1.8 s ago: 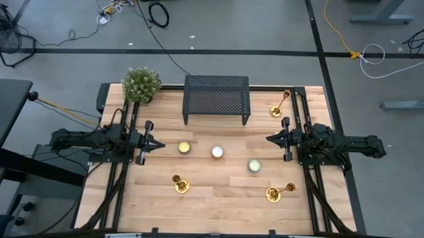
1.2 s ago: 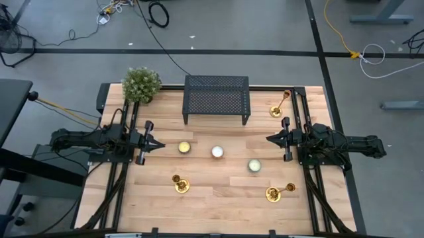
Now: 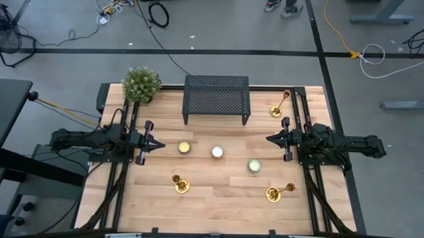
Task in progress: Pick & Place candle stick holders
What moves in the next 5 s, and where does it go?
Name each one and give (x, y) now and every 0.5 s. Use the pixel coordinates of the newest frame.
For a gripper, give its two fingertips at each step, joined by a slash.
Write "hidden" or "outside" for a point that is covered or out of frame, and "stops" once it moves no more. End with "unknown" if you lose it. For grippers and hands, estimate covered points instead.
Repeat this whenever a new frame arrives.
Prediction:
robot's left gripper: (165, 146)/(165, 147) (165, 146)/(165, 147) (165, 146)/(165, 147) (165, 146)/(165, 147) (165, 146)/(165, 147) (163, 144)/(163, 145) (162, 142)/(162, 142) (166, 145)/(166, 145) (171, 148)/(171, 149) (172, 162)/(171, 164) (172, 174)/(166, 181)

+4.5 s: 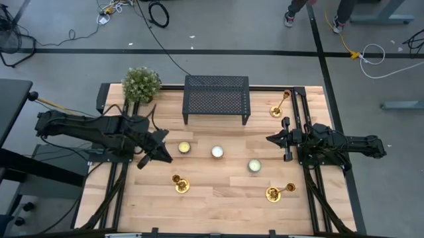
gold candlestick holder: (180, 184) (180, 184) (180, 184) (180, 185) (180, 186) (180, 187) (179, 189) (193, 178) (200, 160) (206, 143) (211, 129)
robot's left gripper: (172, 162)/(171, 164) (172, 174)/(166, 181) (178, 175)/(172, 185) (184, 180)/(177, 189) (183, 185)/(179, 191) (182, 187)/(180, 189) (183, 188)/(182, 189) (197, 175)/(197, 176) (208, 149)/(208, 150) (212, 128)/(212, 129) (212, 124)/(212, 125)

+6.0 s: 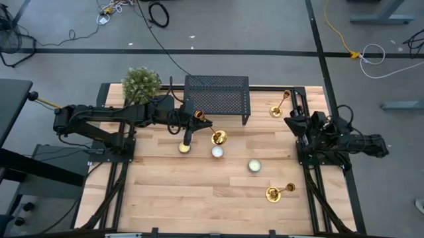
robot's right gripper: (284, 119)/(284, 119) (269, 116)/(269, 115) (248, 120)/(248, 120) (236, 131)/(235, 125) (234, 136)/(232, 126) (230, 132)/(228, 122) (218, 137)/(218, 127) (210, 133)/(211, 124) (210, 133)/(210, 123) (207, 135)/(207, 125) (207, 133)/(207, 127)

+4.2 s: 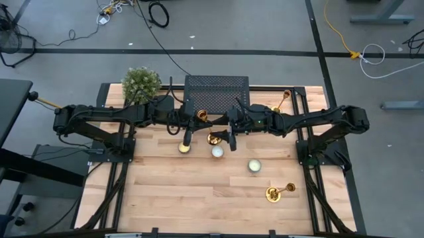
gold candlestick holder: (209, 128) (209, 128) (209, 128) (209, 128) (209, 128) (217, 120) (226, 104) (231, 88) (235, 81) stops
robot's left gripper: (212, 124)/(212, 125) (212, 124)/(212, 125) (212, 124)/(212, 125) (212, 124)/(212, 125) (213, 122)/(212, 127) (211, 122)/(210, 130) (208, 120)/(207, 126) (208, 120)/(207, 126) (208, 119)/(207, 126) (208, 117)/(207, 124) (208, 115)/(208, 121)
robot's right gripper: (210, 134)/(210, 124) (206, 135)/(207, 125) (207, 132)/(207, 128) (207, 131)/(207, 130) (207, 131)/(207, 130) (213, 125)/(213, 125) (223, 105)/(223, 105) (228, 88)/(229, 87) (231, 82)/(232, 81) stops

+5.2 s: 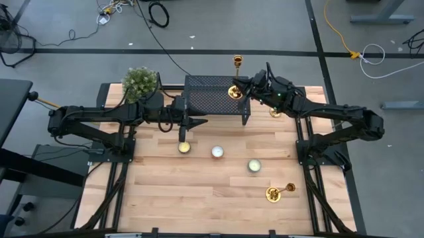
robot's right gripper: (233, 79)/(234, 79) (236, 79)/(237, 79) (233, 77)/(233, 77) (228, 83)/(228, 83) (228, 84)/(228, 83) (227, 84)/(231, 80) (231, 84)/(236, 78) (240, 84)/(246, 77) (251, 90)/(256, 83) (261, 103)/(265, 97) (266, 110)/(271, 104)

